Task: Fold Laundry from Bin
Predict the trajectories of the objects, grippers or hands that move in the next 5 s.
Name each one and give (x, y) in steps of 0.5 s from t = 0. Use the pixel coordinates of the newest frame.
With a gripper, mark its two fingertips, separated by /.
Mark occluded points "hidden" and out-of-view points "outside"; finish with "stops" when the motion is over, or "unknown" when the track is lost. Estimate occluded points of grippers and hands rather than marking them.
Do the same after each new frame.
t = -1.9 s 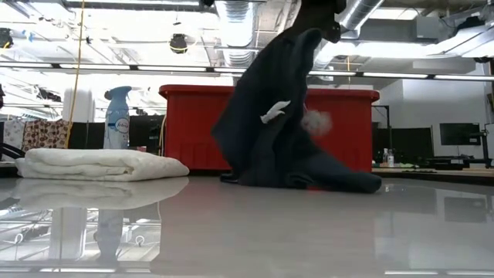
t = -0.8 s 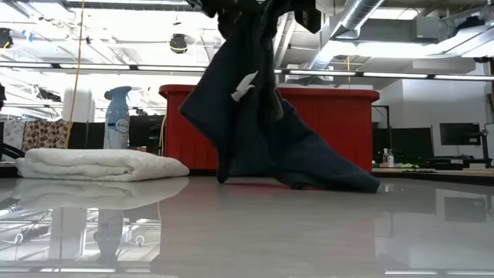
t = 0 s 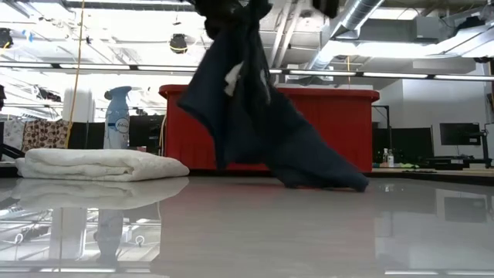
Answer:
navy blue shorts: (259, 108) (231, 73) (209, 51) (203, 47) (203, 46) (202, 48) (202, 62) (219, 92) (238, 119) (267, 135) (297, 151)
robot's left gripper: (253, 23)/(254, 23) (237, 1)/(237, 1) outside outside outside outside outside (200, 25)/(200, 24) (218, 71)/(218, 70) (248, 116)/(248, 116) (260, 109)/(263, 107)
robot's right gripper: outside (302, 9)/(303, 15) (254, 38)/(268, 53) (228, 30)/(246, 47) (214, 26)/(230, 48) (217, 55)/(222, 59) (274, 24)/(276, 25) outside (319, 41)/(321, 42) (354, 108)/(356, 109) (371, 122)/(372, 121)

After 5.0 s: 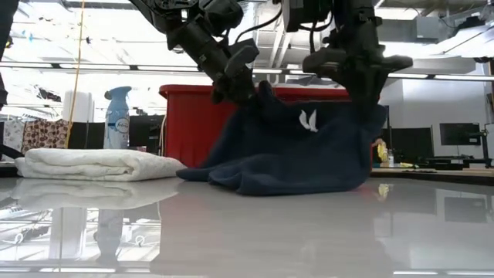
navy blue shorts: (297, 151) (323, 160) (338, 162) (338, 162) (334, 171) (331, 178) (313, 177) (259, 175) stops
robot's left gripper: (260, 109)/(263, 107) (253, 114)/(259, 110) (255, 121)/(257, 111) (267, 151)/(268, 150) (279, 163)/(279, 163) (274, 191)/(274, 191) (198, 197)/(198, 197) (174, 119)/(174, 119) (200, 49)/(200, 49) (196, 76)/(196, 76) (195, 130)/(195, 130)
robot's right gripper: (371, 122)/(372, 121) (380, 122)/(381, 122) (378, 123)/(379, 123) (377, 123)/(379, 123) (382, 121)/(396, 116) (372, 92)/(387, 89) (367, 72)/(379, 74) (324, 75)/(333, 79) (255, 122)/(264, 123) (245, 165)/(258, 161) (261, 166)/(262, 166)

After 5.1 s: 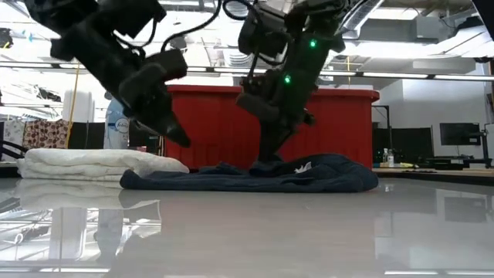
navy blue shorts: (262, 176) (262, 176) (262, 176) (262, 176) (264, 174) (266, 172) (274, 173) (296, 174) (308, 169) (338, 166) (357, 164)
robot's left gripper: (191, 142)/(191, 142) (201, 166)/(201, 166) (200, 169)/(200, 169) (200, 170)/(200, 170) (199, 170)/(199, 170) (200, 169)/(200, 169) (200, 169)/(200, 169) (199, 170)/(199, 170) (199, 172)/(199, 172) (206, 194)/(206, 194) (213, 189)/(213, 189)
robot's right gripper: (260, 161)/(261, 161) (251, 147)/(256, 146) (258, 154)/(254, 149) (248, 161)/(243, 156) (267, 172)/(261, 170) (261, 155)/(261, 155) (266, 132)/(265, 133) (298, 118)/(296, 118) (312, 95)/(310, 95) (340, 78)/(337, 79) (404, 54)/(399, 57)

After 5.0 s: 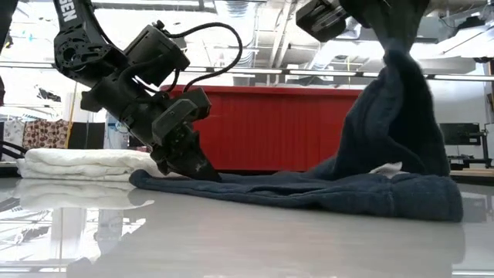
navy blue shorts: (357, 164) (351, 175) (346, 181) (344, 179) (342, 179) (345, 178) (349, 168) (363, 167) (370, 168) (370, 166) (367, 163)
robot's left gripper: (213, 189)/(213, 189) (240, 112)/(240, 112) (246, 74)/(246, 74) (234, 71)/(234, 71) (210, 98)/(210, 98) (218, 150)/(218, 150) (219, 172)/(219, 172) (213, 184)/(213, 184) (215, 186)/(215, 186) (260, 95)/(260, 95) (341, 61)/(341, 61)
robot's right gripper: (404, 54)/(399, 57) (392, 128)/(388, 129) (376, 128)/(372, 129) (352, 129)/(350, 130) (343, 127)/(341, 128) (352, 122)/(349, 124) (360, 101)/(357, 102) (417, 71)/(412, 72) (456, 56)/(450, 58) (405, 65)/(401, 66) (376, 56)/(373, 57)

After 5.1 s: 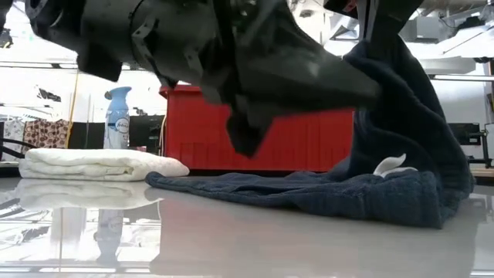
navy blue shorts: (367, 163) (363, 154) (378, 135) (378, 132) (378, 129) (367, 130) (347, 134) (330, 144) (320, 155) (320, 164) (318, 170)
robot's left gripper: (369, 76)/(369, 76) (409, 193)/(409, 193) (286, 247)/(286, 247) (214, 167)/(214, 167) (230, 113)/(230, 113) (230, 147)/(230, 147) (194, 190)/(194, 190) (212, 182)/(212, 182) (210, 181)/(210, 181) (205, 177)/(205, 177) (208, 169)/(208, 169)
robot's right gripper: (373, 56)/(371, 57) (384, 37)/(381, 38) (441, 5)/(435, 8) (425, 3)/(419, 7) outside (345, 11)/(341, 15) (326, 14)/(323, 18) (264, 33)/(263, 35) (239, 52)/(237, 54) (230, 97)/(229, 98) (213, 122)/(212, 123)

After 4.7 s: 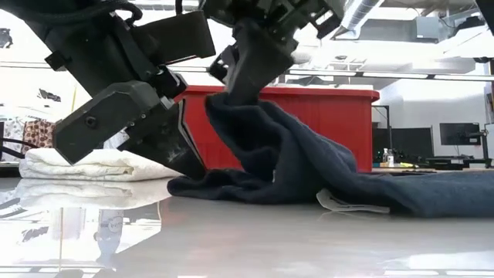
navy blue shorts: (320, 168) (316, 172) (311, 175) (302, 175) (297, 177) stops
robot's left gripper: (206, 170)/(206, 170) (209, 168)/(209, 168) (192, 134)/(192, 134) (158, 66)/(158, 66) (166, 73)/(166, 73) (167, 77)/(167, 77) (156, 122)/(156, 122) (172, 136)/(172, 136) (169, 139)/(169, 139) (174, 137)/(174, 137) (172, 141)/(172, 141)
robot's right gripper: (224, 105)/(223, 106) (206, 120)/(205, 121) (196, 122)/(194, 123) (189, 127)/(188, 128) (178, 128)/(178, 129) (168, 166)/(168, 166) (172, 174)/(171, 175) (172, 174)/(171, 175) (174, 175)/(170, 177) (175, 172)/(169, 176) (166, 156)/(161, 162)

